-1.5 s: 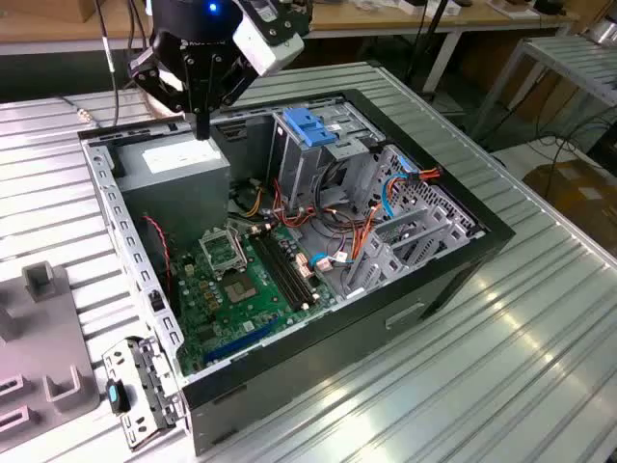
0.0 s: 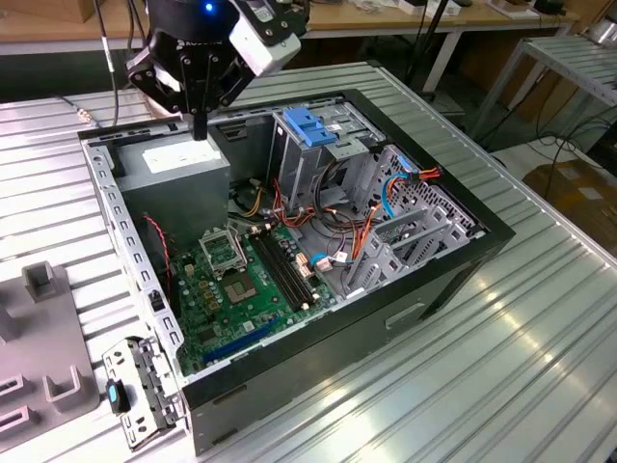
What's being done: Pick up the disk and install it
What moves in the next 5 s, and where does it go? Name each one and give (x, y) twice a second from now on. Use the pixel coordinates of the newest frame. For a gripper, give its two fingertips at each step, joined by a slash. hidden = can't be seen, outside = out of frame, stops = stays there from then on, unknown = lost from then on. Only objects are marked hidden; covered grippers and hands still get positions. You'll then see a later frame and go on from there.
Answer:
gripper: (203, 140)/(202, 140) (201, 140)/(200, 140) (197, 141)/(197, 141) (193, 142)/(193, 142) (190, 142)/(190, 143) (188, 143)/(187, 143) (184, 144)/(184, 144) (182, 144)/(181, 144) (179, 145)/(179, 145) (176, 145)/(176, 145) (174, 146)/(174, 146)

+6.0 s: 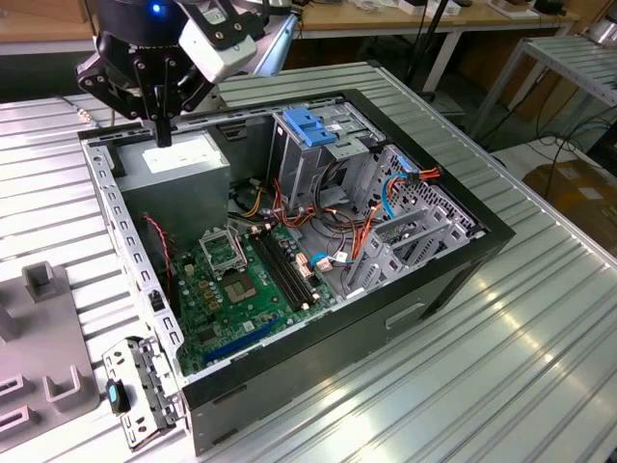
gripper: (168, 147)/(168, 147) (166, 148)/(165, 148) (162, 149)/(161, 149) (160, 149)/(159, 149) (157, 150)/(156, 150) (154, 150)/(153, 150) (151, 151)/(151, 151) (149, 151)/(149, 151) (147, 152)/(147, 152) (145, 152)/(144, 152) (142, 153)/(142, 153)

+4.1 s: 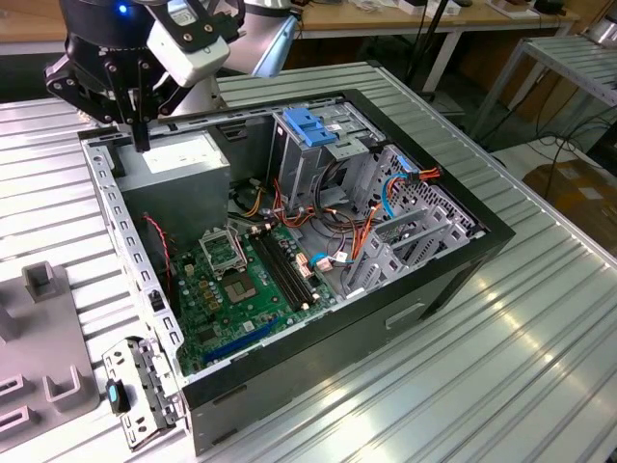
gripper: (147, 152)/(146, 152) (144, 152)/(144, 152) (142, 153)/(141, 153) (139, 153)/(138, 154) (136, 154)/(135, 154) (133, 155)/(133, 155) (130, 155)/(130, 155) (128, 156)/(127, 156) (125, 156)/(124, 156) (121, 157)/(121, 157) (114, 158)/(113, 159)

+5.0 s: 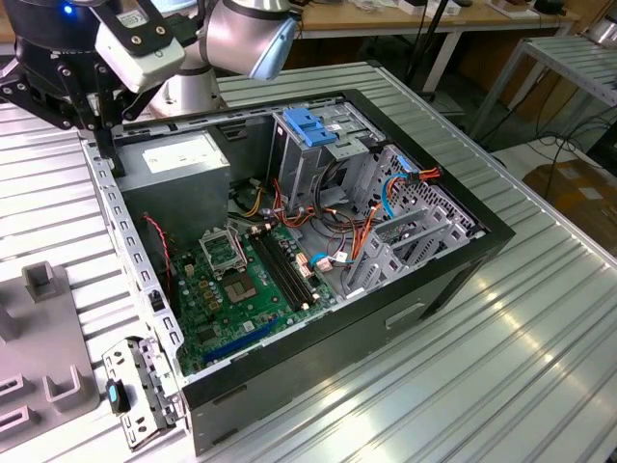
gripper: (114, 158)/(113, 159) (107, 160)/(106, 160) (101, 161)/(100, 161) (95, 162)/(94, 162) (89, 163)/(89, 163) (82, 165)/(82, 165) (74, 166)/(74, 166) (69, 167)/(68, 167) (63, 169)/(62, 169) (57, 170)/(56, 170) (51, 171)/(50, 171)

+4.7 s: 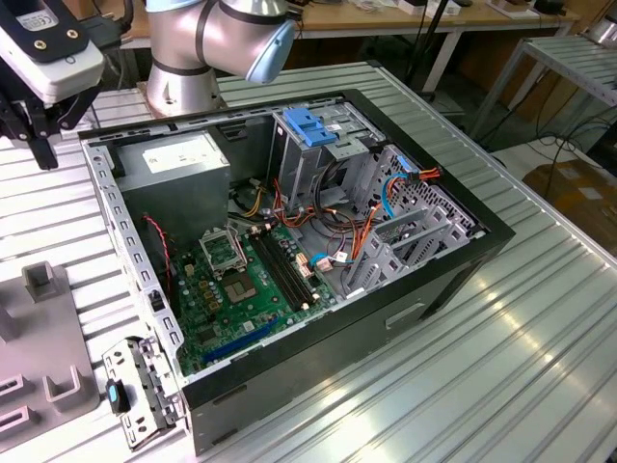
gripper: (54, 170)/(53, 171) (49, 172)/(48, 172) (43, 173)/(42, 173) (37, 174)/(37, 174) (31, 175)/(30, 175) (14, 178)/(13, 178) (0, 180)/outside outside outside outside outside

